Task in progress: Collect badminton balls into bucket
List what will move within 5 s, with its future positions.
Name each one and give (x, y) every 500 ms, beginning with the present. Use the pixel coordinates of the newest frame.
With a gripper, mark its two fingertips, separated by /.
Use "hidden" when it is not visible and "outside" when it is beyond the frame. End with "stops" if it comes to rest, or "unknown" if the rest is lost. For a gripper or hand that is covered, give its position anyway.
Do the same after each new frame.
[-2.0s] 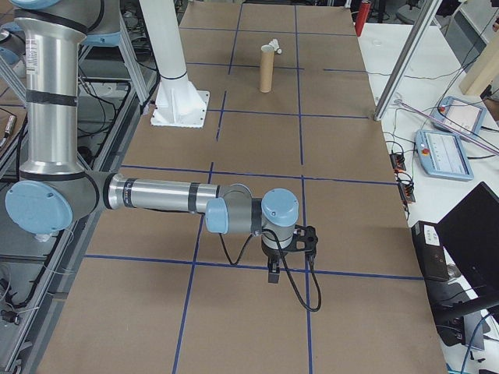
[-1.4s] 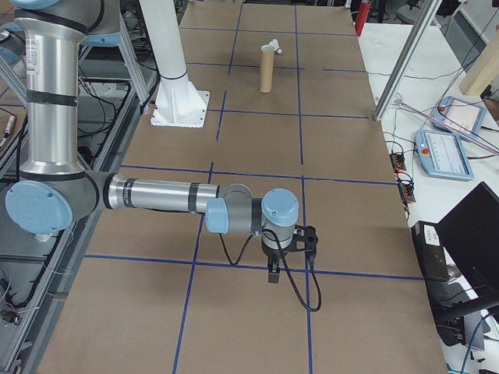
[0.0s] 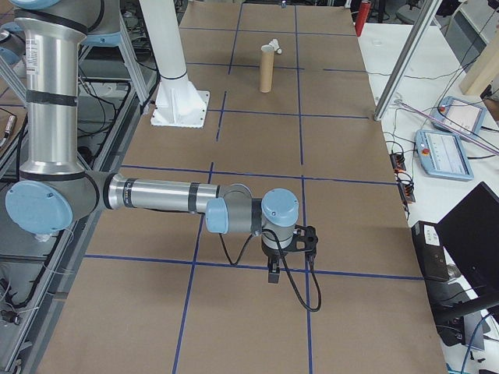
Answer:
white shuttlecock: (275, 46) (275, 46) (275, 46) (275, 46) (275, 46) (275, 46) (273, 46) (271, 46) (273, 41) (278, 34) (285, 21)
left gripper: (281, 8)/(285, 7) (276, 16)/(280, 15) (271, 24)/(276, 22) (267, 31)/(273, 30) (268, 37)/(275, 35) (270, 42)/(277, 40) (269, 42)/(275, 40) (269, 43)/(273, 41) (272, 38)/(275, 36) (276, 30)/(279, 29) (283, 18)/(286, 17)

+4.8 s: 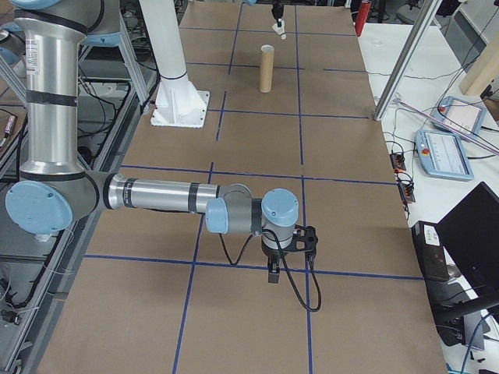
white shuttlecock: (280, 30) (290, 12) (291, 7) (290, 5) (283, 12) (277, 20) (273, 27) (275, 30) (275, 33) (272, 36) (270, 39)
left gripper: (278, 26)/(281, 25) (288, 9)/(291, 8) outside outside (279, 10)/(283, 7) (273, 19)/(276, 16) (269, 26)/(273, 23) (270, 30)/(274, 27) (270, 34)/(274, 30) (268, 36)/(272, 32) (265, 39)/(269, 35)

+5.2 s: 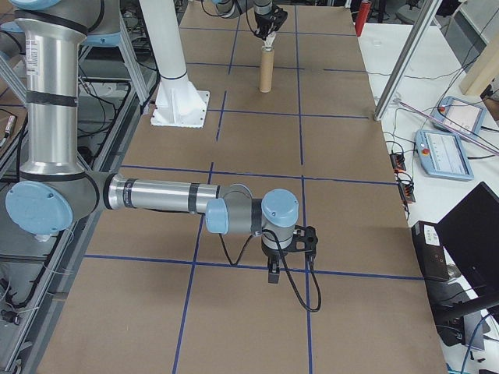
white shuttlecock: (269, 41) (268, 47) (267, 51) stops
left gripper: (264, 40)/(268, 36) (262, 41)/(266, 34) (267, 38)/(270, 30) (282, 27)/(285, 22) (298, 16)/(300, 14) outside outside outside outside outside outside

